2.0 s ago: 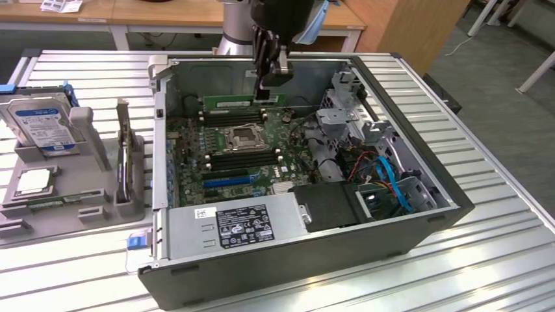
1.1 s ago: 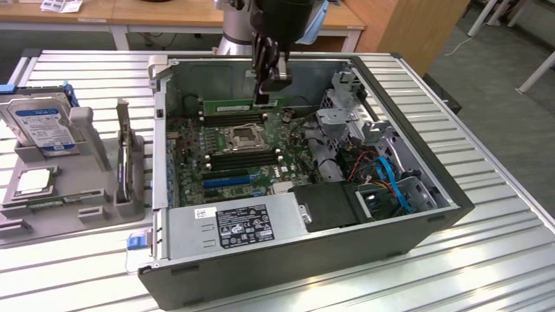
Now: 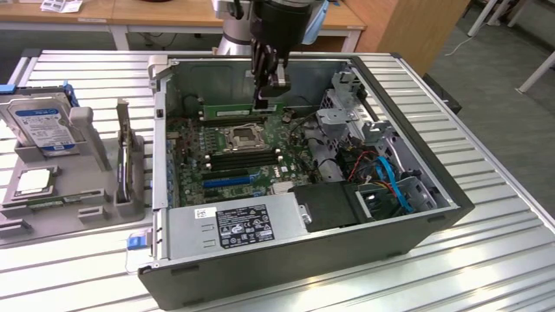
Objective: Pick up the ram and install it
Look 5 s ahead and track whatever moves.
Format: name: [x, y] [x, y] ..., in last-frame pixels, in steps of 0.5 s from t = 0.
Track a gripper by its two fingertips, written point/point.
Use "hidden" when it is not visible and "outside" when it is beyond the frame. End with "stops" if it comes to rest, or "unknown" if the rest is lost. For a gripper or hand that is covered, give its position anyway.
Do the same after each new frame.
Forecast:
green RAM stick: [243, 111] [243, 113] [243, 115] [243, 117] [243, 118] [243, 118] [243, 119] stops
black robot gripper: [261, 108]/[261, 105] [261, 110]/[261, 107] [261, 112]/[261, 109] [260, 114]/[260, 111] [260, 115]/[260, 112] [260, 116]/[260, 112] [260, 116]/[260, 113] [260, 117]/[260, 113] [260, 118]/[260, 115] stops

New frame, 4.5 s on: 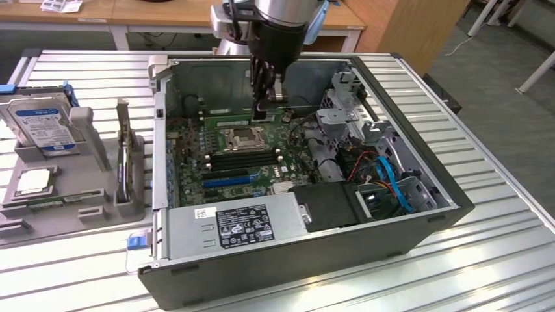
green RAM stick: [243, 121] [243, 123] [243, 124] [243, 125] [243, 127] [243, 128] [243, 129] [243, 130] stops
black robot gripper: [259, 120]/[259, 116] [259, 121]/[259, 117] [259, 122]/[259, 119] [259, 124]/[259, 120] [258, 125]/[258, 122] [258, 126]/[258, 123] [258, 127]/[258, 124] stops

